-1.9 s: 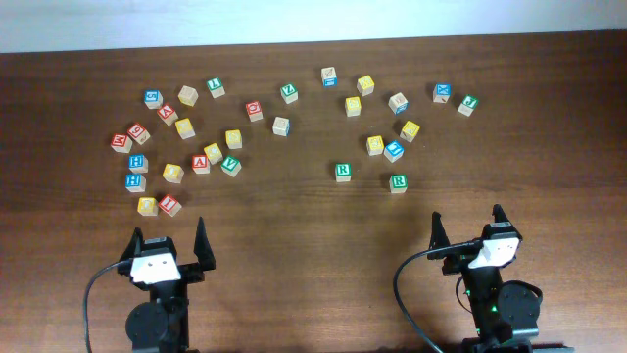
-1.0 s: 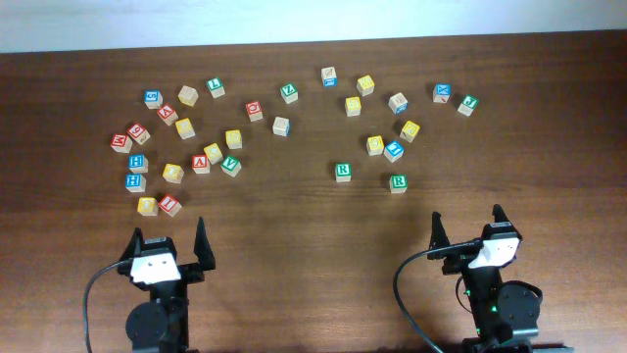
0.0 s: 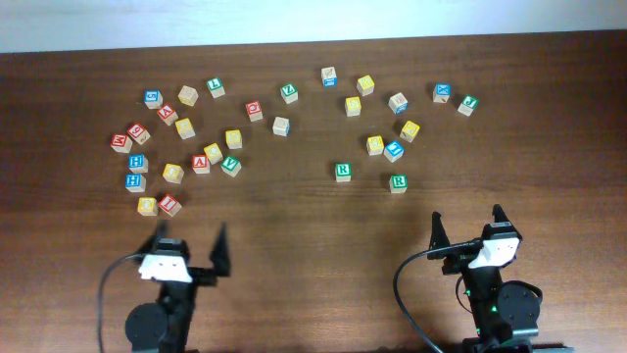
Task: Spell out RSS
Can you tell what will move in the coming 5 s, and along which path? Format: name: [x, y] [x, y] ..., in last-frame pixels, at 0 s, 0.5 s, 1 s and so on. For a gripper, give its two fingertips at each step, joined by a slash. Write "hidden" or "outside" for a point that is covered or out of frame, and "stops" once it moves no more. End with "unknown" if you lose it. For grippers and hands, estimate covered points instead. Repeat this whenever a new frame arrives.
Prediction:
robot's left gripper: [172, 221]/[223, 225] [212, 231]/[261, 279] [208, 169]/[256, 225] [206, 102]/[248, 123] [228, 132]/[283, 147] [268, 163]/[317, 167] [321, 169]/[365, 172] [324, 172]/[353, 172] [333, 171]/[354, 169] [331, 174]/[349, 173] [336, 171]/[347, 169]

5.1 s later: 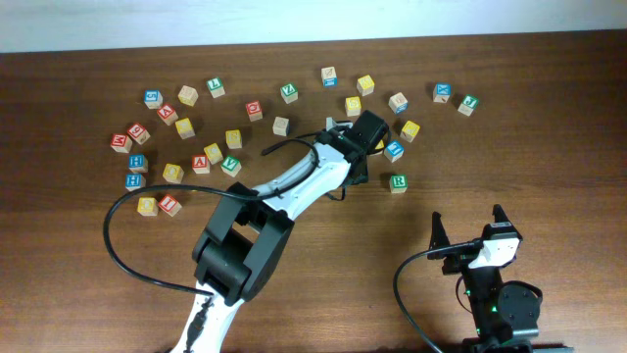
robot's left gripper: [335, 172]/[346, 171] [332, 176]/[343, 175] [310, 183]/[322, 183] [246, 196]/[261, 194] [162, 194]/[189, 180] [181, 217]/[215, 201] [188, 218]/[214, 206] [190, 213]/[209, 204] [195, 215]/[206, 210] [208, 214]/[218, 213] [219, 207]/[227, 208]

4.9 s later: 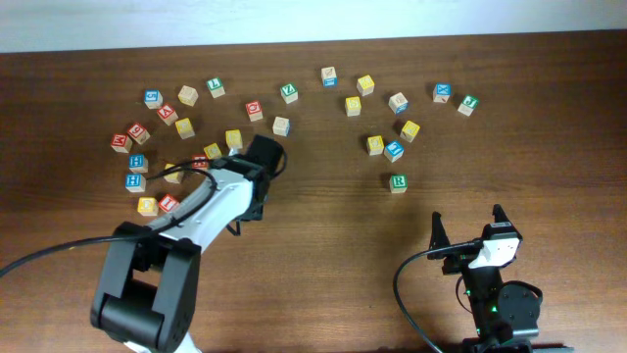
robot's left gripper: [221, 208]/[229, 209] [214, 213]/[224, 215] [230, 213]/[237, 214] [205, 201]/[213, 202] [202, 206]/[216, 208] [226, 194]/[237, 194] [215, 188]/[218, 186] [226, 197]/[226, 197] [221, 198]/[221, 198] [222, 195]/[222, 195] [229, 194]/[229, 194]

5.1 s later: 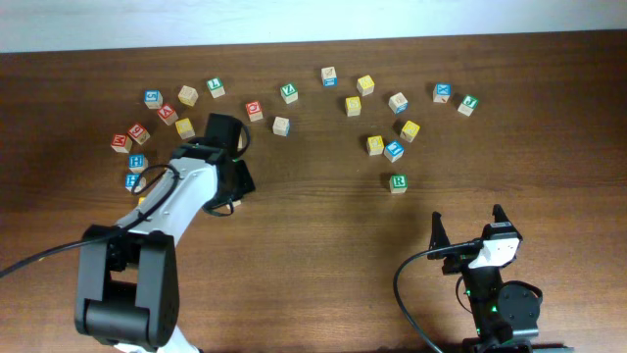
green R letter block: [233, 198] [236, 204] [238, 205] [238, 205] [238, 205] [240, 204] [249, 200] [252, 200] [254, 200] [255, 200] hidden
robot's left gripper: [233, 194]/[233, 194] [236, 201]/[236, 201] [240, 199]/[240, 199] [242, 198]/[242, 198] [240, 199]/[240, 199] [241, 199]/[241, 199] [258, 191]/[258, 191] [277, 201]/[277, 201] [274, 190]/[276, 190] [214, 199]/[259, 190] [238, 200]/[267, 201]

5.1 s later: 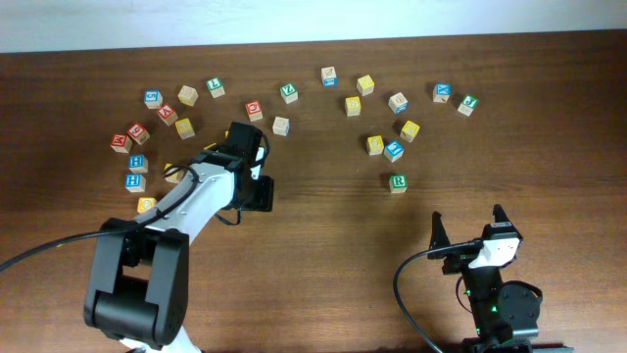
robot's left gripper: [239, 200]/[266, 201] [245, 200]/[254, 201] [201, 194]/[209, 195] [195, 207]/[202, 209] [227, 204]/[233, 206] [206, 195]/[213, 197] [188, 202]/[200, 207] [215, 192]/[226, 195] [195, 180]/[195, 180] [194, 198]/[194, 198] [191, 206]/[191, 206]

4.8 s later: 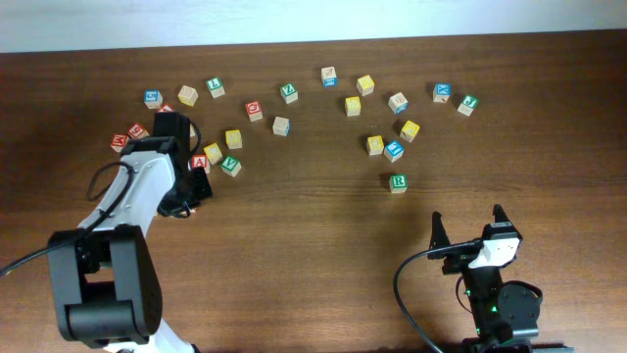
green R letter block: [188, 204] hidden hidden hidden [190, 198] [190, 198] [196, 199] [203, 200] stops
robot's left gripper: [190, 205]/[190, 205] [192, 204]/[192, 204] [206, 212]/[206, 212] [210, 197]/[210, 197] [154, 182]/[154, 182] [172, 194]/[172, 194] [184, 198]/[184, 198] [195, 196]/[195, 196] [180, 201]/[209, 190] [186, 194]/[210, 189] [193, 202]/[210, 199]

